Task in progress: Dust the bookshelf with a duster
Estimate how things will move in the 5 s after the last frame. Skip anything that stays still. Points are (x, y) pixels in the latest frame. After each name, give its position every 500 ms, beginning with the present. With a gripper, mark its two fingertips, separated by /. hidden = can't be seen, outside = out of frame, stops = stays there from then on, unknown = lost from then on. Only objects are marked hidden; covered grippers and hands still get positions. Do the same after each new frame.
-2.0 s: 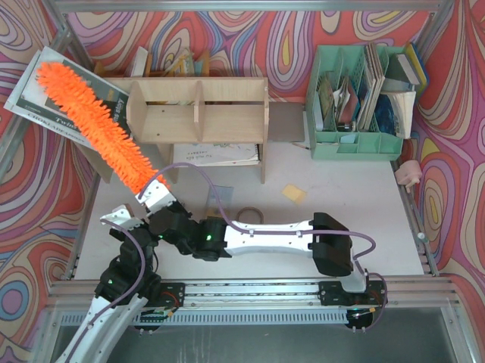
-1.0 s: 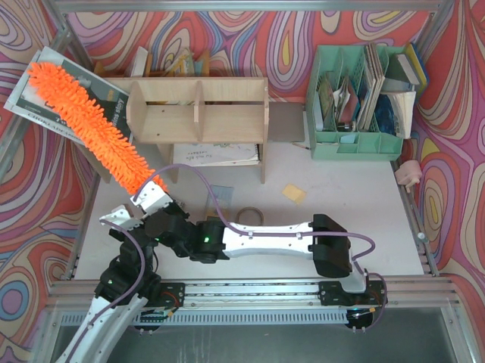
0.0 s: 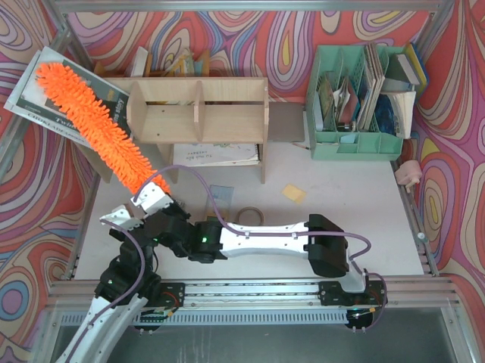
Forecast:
orange fluffy duster: (114, 146) (111, 149) (125, 144) (113, 135) (107, 109) (114, 73) (110, 76) (122, 68) (134, 60) (134, 66) (111, 95)
robot's right gripper: (162, 205)/(168, 200) (162, 207)/(168, 202) (165, 204)/(172, 200) (170, 192)/(176, 187) (176, 140)/(180, 133) (185, 89)/(188, 82) (175, 100)/(177, 94) (180, 100)/(181, 94) (192, 94)/(194, 87) (212, 71)/(215, 65) (186, 108)/(188, 101)

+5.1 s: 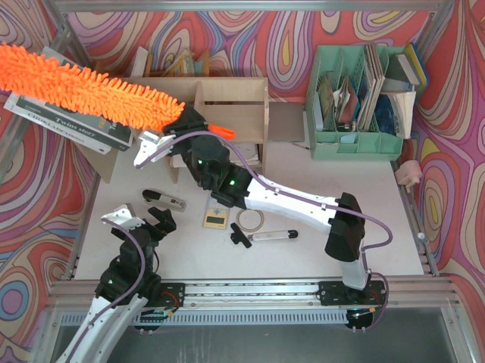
orange fluffy duster: (108, 99) (116, 90) (126, 79) (130, 73) (122, 86) (111, 101) (117, 99) (146, 79) (186, 57) (153, 78) (155, 96)
robot's right gripper: (185, 109)/(187, 102) (188, 116)/(189, 109) (191, 111)/(192, 105) (208, 78)/(211, 72) (210, 98)/(212, 92) (190, 116)/(192, 110) (182, 127)/(184, 120) (203, 106)/(205, 100) (234, 85)/(239, 80) (199, 126)/(206, 120) (189, 175)/(196, 169)

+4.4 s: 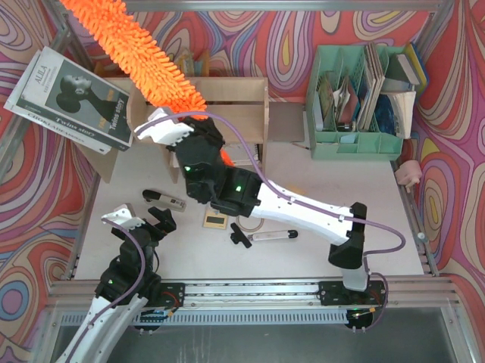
orange fluffy duster: (153, 74) (154, 92) (156, 111) (157, 131) (153, 139) (161, 138) (177, 132) (155, 138) (162, 138) (172, 124) (159, 117)
robot's right gripper: (202, 122)/(209, 117) (189, 172)/(196, 166) (182, 163)/(191, 160) (178, 189)/(187, 187) (174, 196)/(182, 194) (180, 196)/(188, 194) (199, 186)/(207, 184) (170, 199)/(178, 196) (185, 195)/(194, 193) (206, 179)/(215, 177) (170, 193)/(178, 190)

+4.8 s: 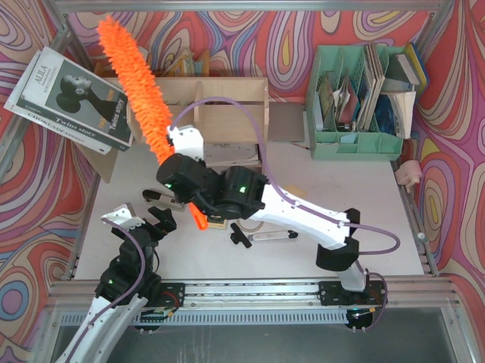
orange fluffy duster: (153, 119) (170, 115) (187, 111) (204, 107) (211, 120) (244, 119) (224, 119) (237, 123) (272, 109) (260, 112) (285, 107)
robot's right gripper: (176, 182)/(185, 179) (176, 196)/(184, 193) (201, 181)/(209, 178) (218, 170)/(227, 169) (225, 180)/(234, 178) (250, 175)/(258, 174) (233, 175)/(242, 174) (243, 178)/(252, 178) (269, 169)/(277, 169) (259, 169)/(268, 169) (278, 166)/(287, 167)

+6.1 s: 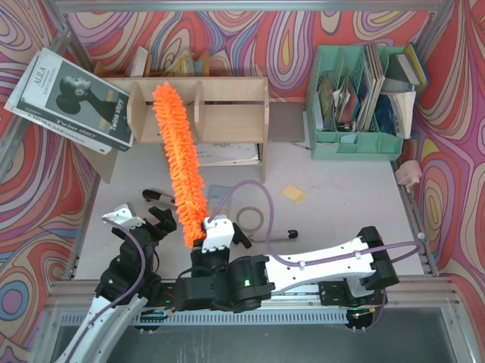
orange fluffy duster: (188, 188) (160, 197) (163, 194) (163, 195) (162, 193) (161, 190) (172, 189) (176, 187) (184, 187) (167, 190) (182, 187)
robot's left gripper: (147, 220)/(170, 210) (146, 222)/(169, 211) (139, 226)/(161, 213) (132, 227)/(153, 211) (136, 218)/(159, 205) (134, 222)/(157, 208) stops
robot's right gripper: (194, 253)/(203, 251) (172, 262)/(180, 260) (170, 255)/(179, 253) (170, 254)/(178, 252) (169, 252)/(177, 250) (168, 249)/(176, 248) (176, 249)/(184, 248) (175, 247)/(183, 246) (182, 246)/(190, 245) (164, 249)/(172, 248) (187, 244)/(195, 244)

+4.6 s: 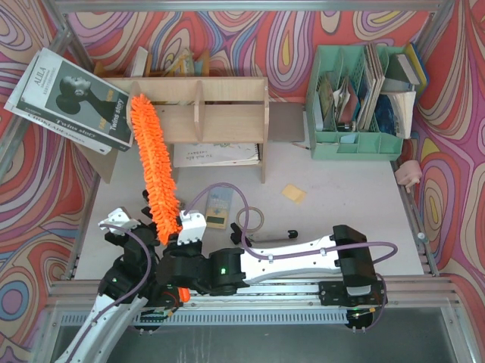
orange fluffy duster: (160, 191) (189, 185) (162, 183) (177, 182) (188, 183) (192, 183) (192, 183) (191, 185) (191, 179) (196, 176) (206, 181)
robot's right gripper: (165, 251)/(173, 250) (186, 243)/(194, 243) (165, 243)/(173, 242) (168, 242)/(176, 241) (186, 240)/(193, 239) (184, 240)/(191, 240) (186, 243)/(194, 243) (183, 243)/(191, 243) (184, 241)/(192, 241) (182, 233)/(190, 233) (204, 233)/(212, 233)

